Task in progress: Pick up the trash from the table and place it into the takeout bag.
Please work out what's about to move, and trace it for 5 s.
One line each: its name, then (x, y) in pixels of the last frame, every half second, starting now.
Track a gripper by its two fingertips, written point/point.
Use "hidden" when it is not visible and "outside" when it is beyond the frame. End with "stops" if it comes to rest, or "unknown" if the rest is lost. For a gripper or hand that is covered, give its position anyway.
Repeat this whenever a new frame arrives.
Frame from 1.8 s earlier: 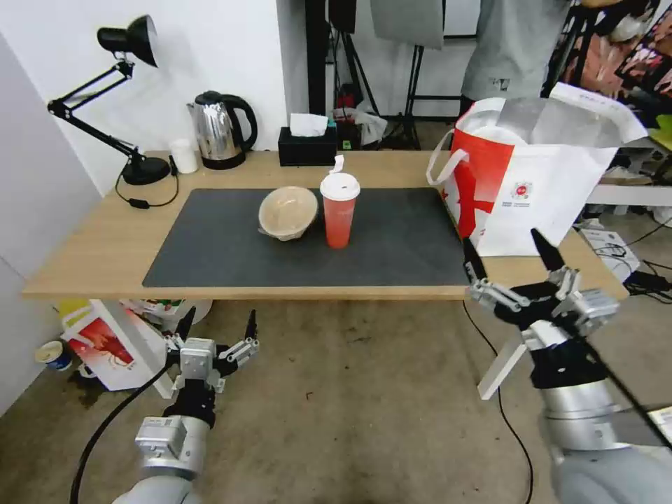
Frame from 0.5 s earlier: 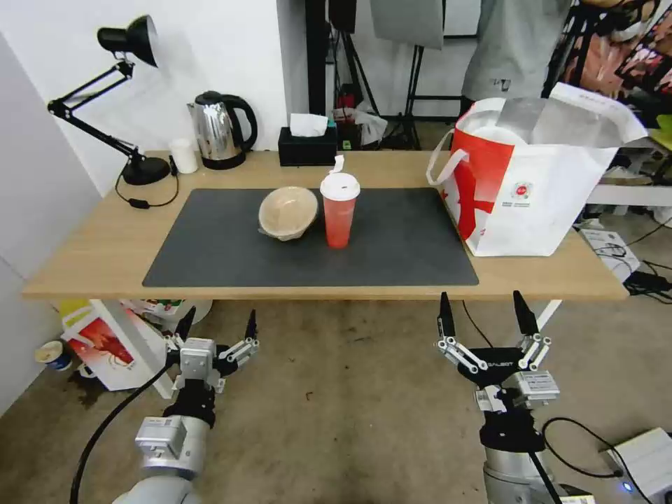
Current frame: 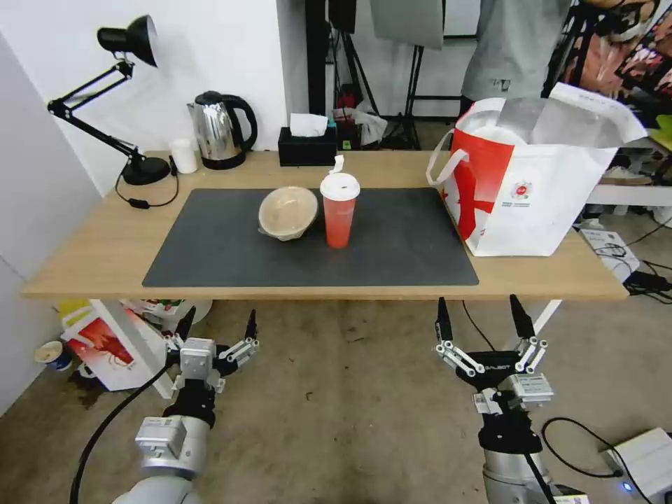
robot's right gripper: (515, 292)/(445, 294) (504, 298)/(437, 302) (501, 303)/(435, 307) (501, 269)/(435, 284) (471, 219)/(419, 250) (447, 226)/(405, 257) (448, 222)/(412, 246) (445, 203)/(412, 226) (419, 206)/(387, 225) (392, 214)/(362, 231) (377, 204)/(348, 219)

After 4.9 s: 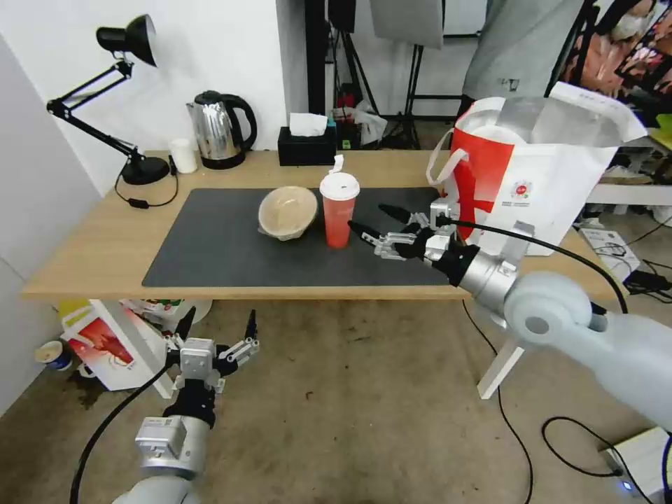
robot's right gripper: (379, 206)/(350, 222) (369, 204)/(340, 218) (362, 206)/(332, 218) (374, 202)/(343, 213) (379, 202)/(346, 212) (370, 206)/(339, 213) (363, 203)/(332, 209) (354, 203)/(323, 208) (351, 207)/(320, 212) (356, 208)/(326, 213) (377, 208)/(344, 214)

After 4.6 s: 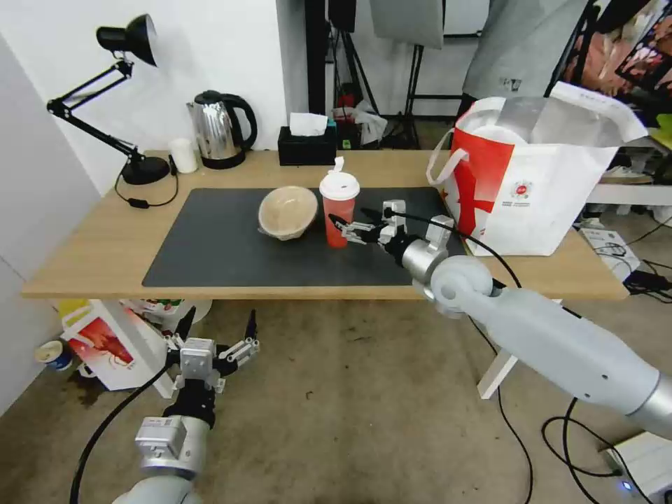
red cup with white lid: (339, 209) (339, 209) (339, 209) (339, 209) (339, 209) (344, 204) (347, 201) (348, 199) (350, 184) (352, 139) (365, 97)
robot's right gripper: (360, 209)/(330, 214) (378, 209)/(345, 214) (372, 210)/(339, 213) (360, 212)/(328, 214) (352, 214)/(321, 217) (350, 207)/(323, 209) (346, 205)/(333, 206) (341, 206)/(338, 206) (340, 186)/(339, 186) (343, 146)/(342, 146) (346, 101)/(345, 101)

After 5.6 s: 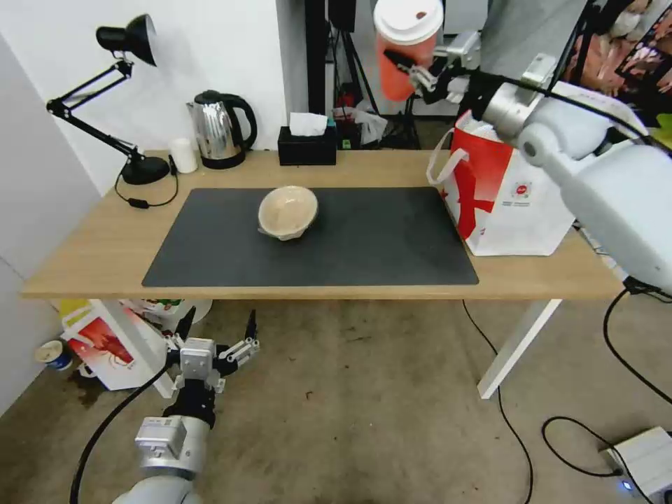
red cup with white lid: (406, 42) (471, 29) (506, 36) (534, 54) (527, 67) (518, 76) (517, 85) (517, 92) (517, 97) (491, 133) hidden
robot's right gripper: (393, 47)/(392, 49) (452, 34)/(451, 36) (496, 43)/(495, 44) (535, 58)/(533, 59) (528, 67)/(526, 68) (511, 73)/(509, 74) (527, 72)/(517, 79) (555, 61)/(517, 87) (582, 44)/(528, 83) (604, 61)/(550, 101) (642, 72)/(583, 112)

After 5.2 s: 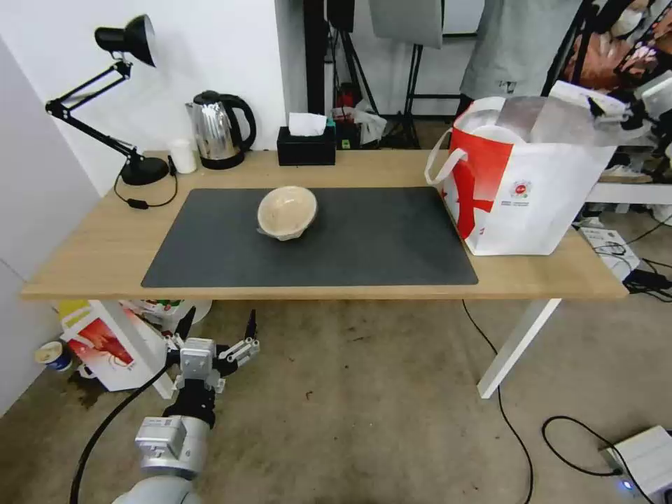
robot's right gripper: (657, 51)/(588, 93) (604, 26)/(532, 57) (542, 81)/(482, 99) (530, 115)/(474, 130) (551, 160)/(489, 174) (555, 189)/(494, 193) (532, 233)/(471, 237) (492, 265)/(433, 270) (494, 282)/(433, 283) (492, 295)/(431, 294) (492, 305)/(432, 303)

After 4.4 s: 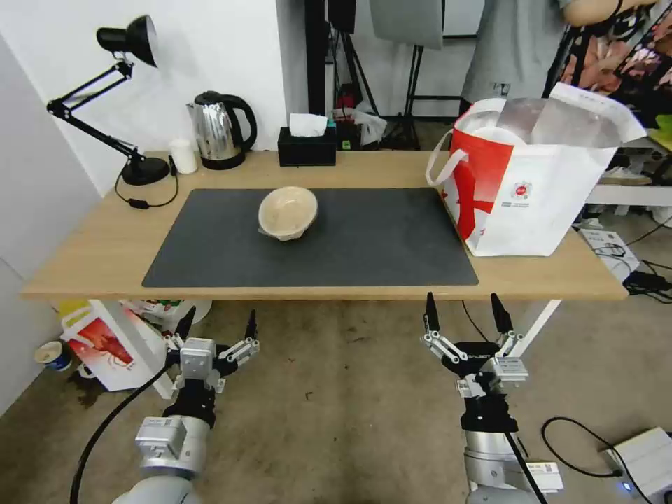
robot's left gripper: (196, 310)/(253, 313) (196, 310)/(253, 313) (196, 310)/(253, 313) (196, 310)/(253, 313) (196, 310)/(253, 313) (196, 310)/(253, 313) (196, 310)/(253, 313) (196, 310)/(253, 313) (196, 310)/(253, 313) (202, 315)/(255, 319) (203, 328)/(248, 332)

